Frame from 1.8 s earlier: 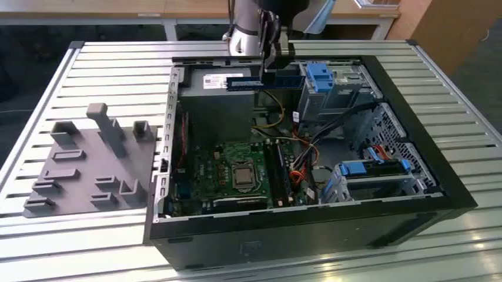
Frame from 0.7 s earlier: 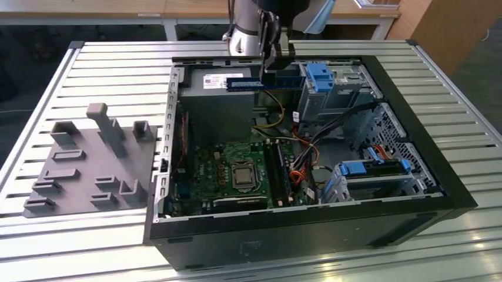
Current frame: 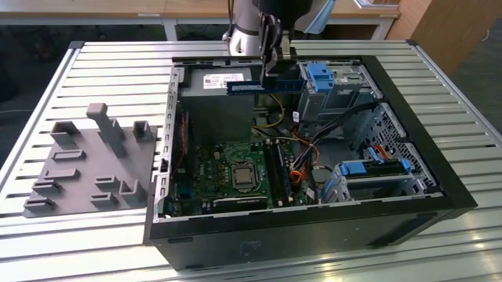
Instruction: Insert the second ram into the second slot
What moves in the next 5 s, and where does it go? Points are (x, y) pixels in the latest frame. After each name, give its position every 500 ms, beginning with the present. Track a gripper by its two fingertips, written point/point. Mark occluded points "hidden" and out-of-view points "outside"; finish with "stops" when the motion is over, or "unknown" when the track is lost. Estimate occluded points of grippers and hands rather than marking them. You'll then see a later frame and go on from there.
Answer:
blue RAM stick: (266, 87) (266, 87) (266, 88) (266, 89) (267, 90) (267, 91) (267, 92) (267, 93) (267, 94) (268, 96) (269, 98)
gripper: (268, 84)/(268, 85) (268, 85)/(269, 85) (269, 85)/(269, 86) (269, 86)/(269, 87) (269, 87)/(269, 88) (269, 88)/(269, 89) (269, 89)/(270, 90) (270, 90)/(270, 91) (270, 91)/(270, 92) (270, 93)/(270, 93) (271, 95)/(271, 96)

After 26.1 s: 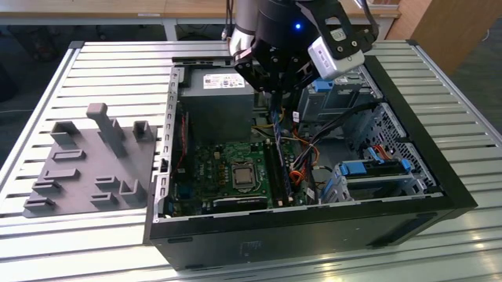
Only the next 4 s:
blue RAM stick: (275, 115) (275, 117) (275, 119) (275, 121) (275, 123) (275, 124) (274, 126) (274, 129) (273, 132)
gripper: (276, 107)/(275, 107) (276, 108)/(275, 108) (276, 111)/(274, 111) (275, 112)/(274, 112) (275, 113)/(274, 113) (275, 114)/(274, 114) (275, 116)/(274, 116) (274, 118)/(273, 118) (274, 121)/(273, 121)

